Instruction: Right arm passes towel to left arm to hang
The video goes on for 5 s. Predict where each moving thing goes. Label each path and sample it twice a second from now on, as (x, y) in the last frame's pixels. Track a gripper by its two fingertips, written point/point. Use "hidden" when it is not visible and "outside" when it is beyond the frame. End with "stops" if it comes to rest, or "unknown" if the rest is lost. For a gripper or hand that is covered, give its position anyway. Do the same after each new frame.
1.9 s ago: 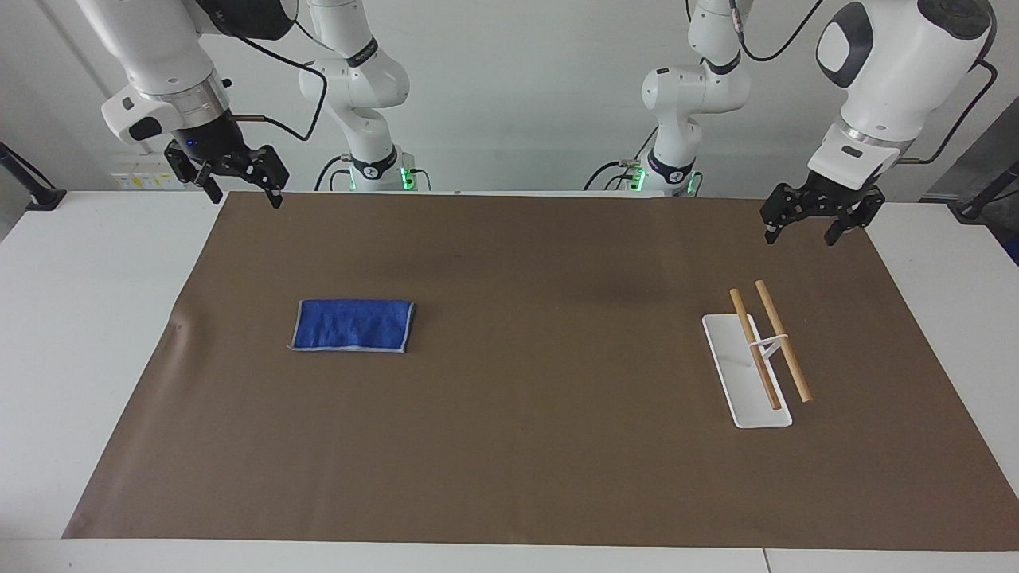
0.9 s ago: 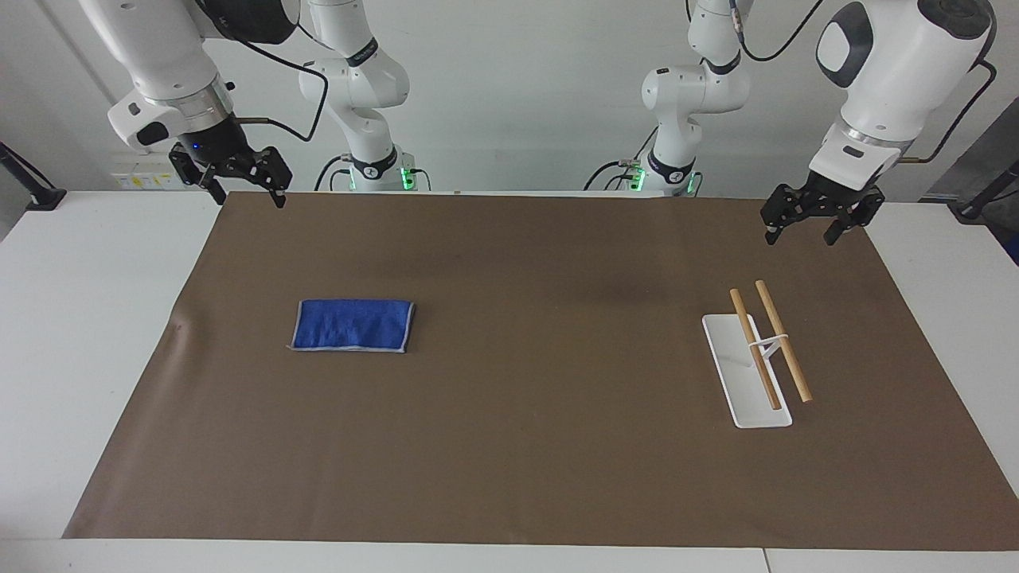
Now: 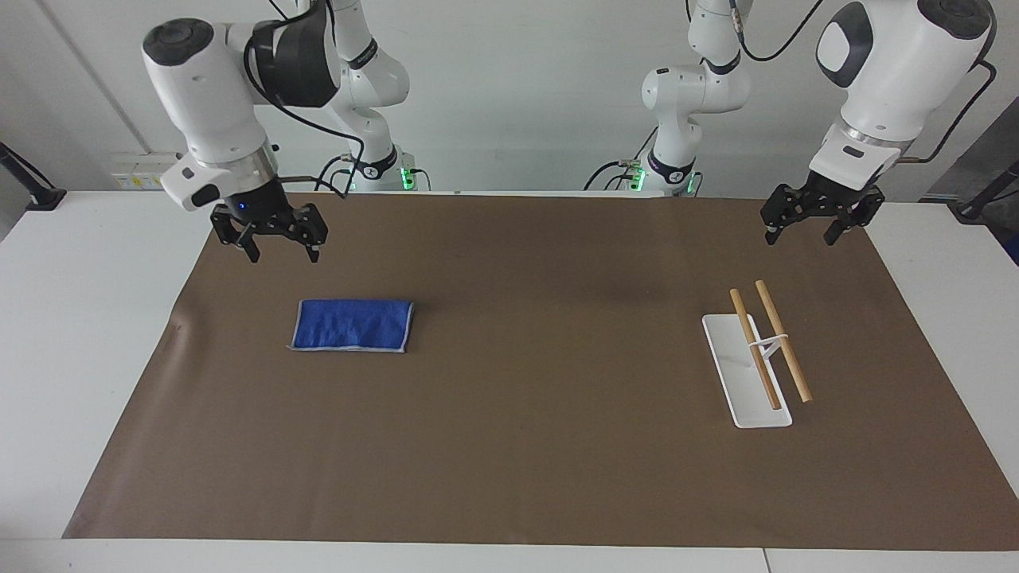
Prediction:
blue towel: (352, 325) (352, 325) (352, 325) (352, 325) (352, 325) (353, 326) (363, 330) (375, 337) (423, 318) (498, 314) (544, 314)
robot's left gripper: (774, 240)/(828, 240) (774, 240)/(828, 240) (774, 240)/(828, 240) (774, 240)/(828, 240) (774, 240)/(828, 240) (774, 240)/(828, 240) (774, 240)/(828, 240) (776, 244)/(829, 240) (773, 275)/(803, 252) (743, 286)/(741, 258) (726, 298)/(698, 271)
robot's right gripper: (259, 259)/(314, 259) (305, 306)/(351, 305) (321, 315)/(364, 312) (316, 318)/(357, 315) (318, 321)/(360, 318) (326, 323)/(356, 320) (343, 325)/(345, 325) (368, 320)/(369, 320) (414, 303)/(415, 303) (479, 301)/(479, 302) (522, 305)/(521, 306)

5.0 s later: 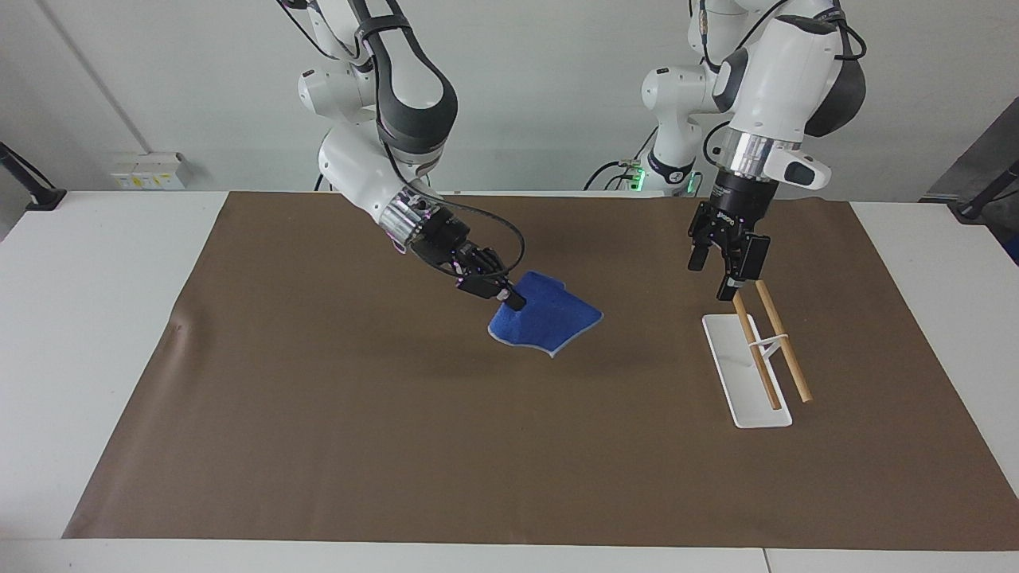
blue towel: (545, 314) (578, 299) (573, 299) (572, 304) (573, 304) (573, 307) (572, 307) (586, 321) (641, 350) (729, 363) (769, 371)
robot's left gripper: (726, 298)/(698, 271) (670, 324)/(640, 296) (651, 334)/(622, 308) (641, 338)/(620, 311) (625, 330)/(608, 305) (611, 325)/(603, 313) (607, 322)/(606, 321) (617, 331)/(617, 330) (660, 351)/(660, 350) (758, 368)/(758, 368) (820, 365)/(820, 365)
robot's right gripper: (522, 305)/(522, 306) (559, 289)/(558, 290) (559, 290)/(559, 291) (557, 293)/(557, 294) (561, 292)/(561, 292) (560, 293)/(560, 293) (559, 294)/(559, 294) (539, 302)/(546, 305) (428, 342)/(467, 335) (319, 342)/(372, 338) (257, 287)/(311, 289)

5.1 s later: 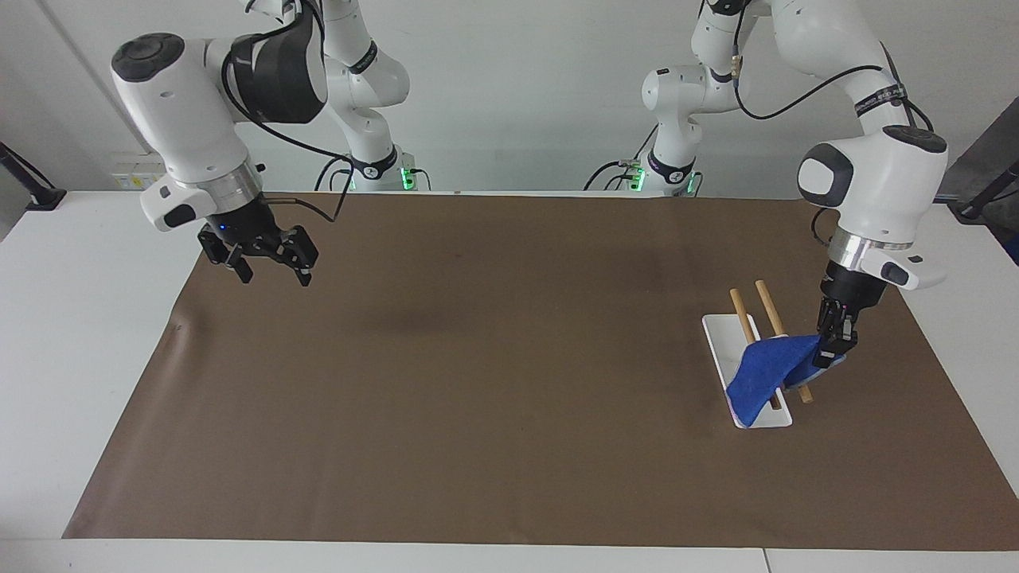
blue towel: (774, 372) (790, 372) (803, 360) (803, 359) (793, 369) (787, 372) (785, 372) (778, 374) stops
robot's left gripper: (824, 364)/(824, 364) (852, 358)/(852, 358) (874, 339)/(874, 339) (868, 345)/(868, 344) (853, 361)/(853, 360) (840, 373)/(840, 372) (841, 379)/(843, 370) (858, 385)/(861, 360) (860, 377)/(871, 351) (832, 343)/(861, 321) (810, 301)/(846, 285)
robot's right gripper: (246, 274)/(300, 277) (217, 224)/(269, 231) (220, 216)/(271, 222) stops

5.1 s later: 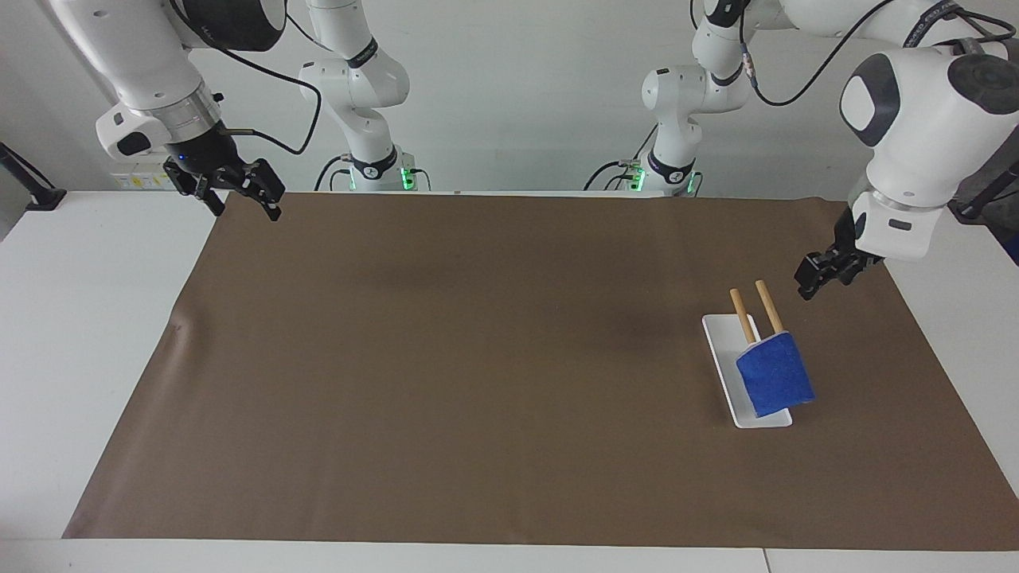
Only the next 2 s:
robot's left gripper: (807, 292)/(844, 278) (793, 233)/(846, 223) (792, 224)/(845, 216) (790, 224)/(843, 216) unknown

